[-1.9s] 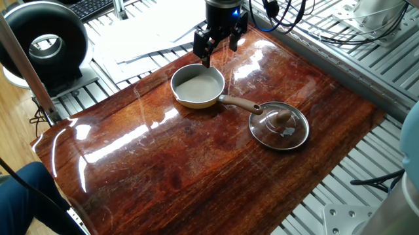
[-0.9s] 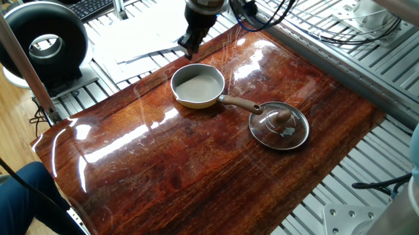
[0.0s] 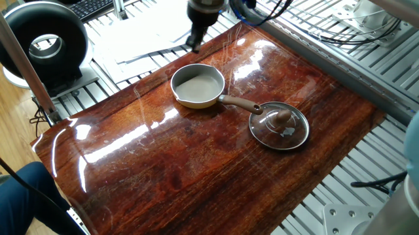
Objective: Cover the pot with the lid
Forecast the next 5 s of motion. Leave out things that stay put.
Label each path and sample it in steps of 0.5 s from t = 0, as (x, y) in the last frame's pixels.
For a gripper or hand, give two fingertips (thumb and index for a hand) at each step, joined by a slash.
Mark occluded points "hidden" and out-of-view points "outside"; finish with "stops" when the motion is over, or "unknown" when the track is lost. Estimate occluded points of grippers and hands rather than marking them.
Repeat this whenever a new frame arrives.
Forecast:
gripper: (193, 52)/(193, 52) (230, 46)/(230, 46) (264, 63)/(264, 63) (263, 86)/(272, 80) (259, 95)/(271, 90) (263, 99)/(271, 95) (259, 99)/(272, 92) (261, 99)/(274, 92) (265, 103)/(279, 96) (267, 108)/(282, 102) (270, 114)/(284, 108)

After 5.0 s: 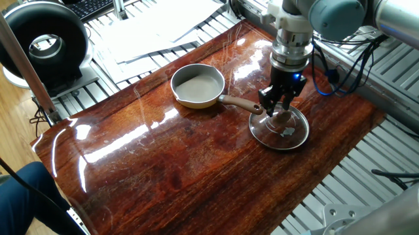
yellow pot with wooden handle: (205, 88) (205, 88) (205, 88) (205, 88) (211, 86) (220, 82) (228, 78) stops
glass lid with wooden knob: (279, 125) (281, 126) (282, 127) (284, 128) (284, 129) (285, 130) (285, 131) (285, 131) (287, 130) (286, 129) (286, 117)
human hand: outside outside outside (163, 127)/(172, 108) (172, 120)/(181, 102) (186, 108)/(195, 92) (198, 99)/(207, 84) (145, 131)/(161, 119) (94, 155)/(101, 157) (94, 153)/(100, 156) (92, 152)/(97, 158)
gripper: (270, 114)/(284, 108) (275, 116)/(285, 111) (280, 114)/(280, 114) (271, 115)/(287, 107) (276, 117)/(289, 111) (280, 121)/(293, 115) (281, 122)/(293, 116) (282, 122)/(292, 117) (288, 120)/(289, 119) (287, 119)/(288, 119) (289, 114)/(289, 113)

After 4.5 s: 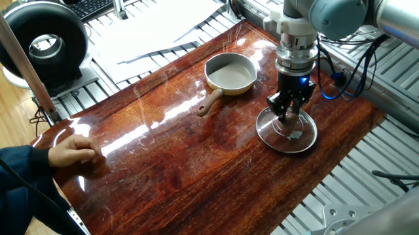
glass lid with wooden knob: (286, 129) (286, 117) (285, 106) (285, 97) (277, 93) (272, 91) (271, 90) (270, 82) (259, 77) (249, 73) (242, 70)
human hand: (94, 153)/(100, 156) (92, 152)/(97, 158) (90, 151)/(94, 159) (88, 150)/(92, 161) (89, 152)/(90, 161) (89, 153)/(89, 161) (89, 153)/(89, 161) (89, 153)/(89, 161) (89, 153)/(89, 161) (90, 153)/(89, 161) (97, 151)/(97, 159)
gripper: (287, 119)/(288, 119) (289, 113)/(289, 112) (290, 97)/(291, 97) (285, 86)/(285, 85) (277, 79)/(277, 79) (273, 80)/(273, 80) (272, 81)/(273, 80) (270, 73)/(270, 73) (260, 60)/(260, 60) (246, 60)/(246, 60) (242, 61)/(242, 61)

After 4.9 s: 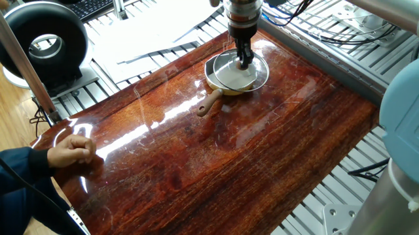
yellow pot with wooden handle: (228, 78) (231, 86) (234, 94) (238, 101) (254, 108) (260, 112) (259, 116) stops
glass lid with wooden knob: (241, 70) (245, 73) (249, 76) (253, 79) (254, 79) (259, 84) (265, 93) (266, 99) (266, 103) (267, 107) (267, 110)
human hand: (90, 153)/(89, 161) (125, 145)/(127, 150) (161, 138)/(165, 139) (196, 130)/(202, 128) (207, 132)/(214, 132) (211, 135)/(217, 134) (184, 139)/(190, 137) (120, 145)/(125, 139) (100, 142)/(106, 137) (91, 136)/(97, 135) (84, 132)/(90, 133)
gripper: (242, 61)/(242, 61) (240, 59)/(240, 59) (246, 66)/(246, 66) (252, 69)/(252, 69) (252, 68)/(251, 68) (259, 72)/(259, 72) (266, 81)/(266, 81) (266, 88)/(266, 88) (265, 94)/(265, 93) (267, 96)/(267, 96) (267, 98)/(267, 97)

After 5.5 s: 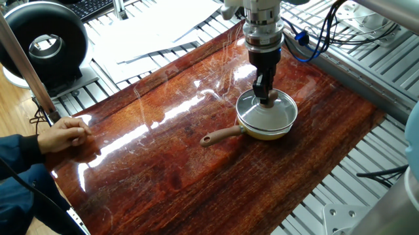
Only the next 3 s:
yellow pot with wooden handle: (259, 119) (259, 117) (260, 115) (261, 112) stops
gripper: (266, 98)/(267, 98) (267, 98)/(267, 98) (267, 98)/(269, 92) (263, 98)/(267, 83) (261, 92)/(264, 80) (253, 79)/(254, 79) (244, 76)/(244, 76)

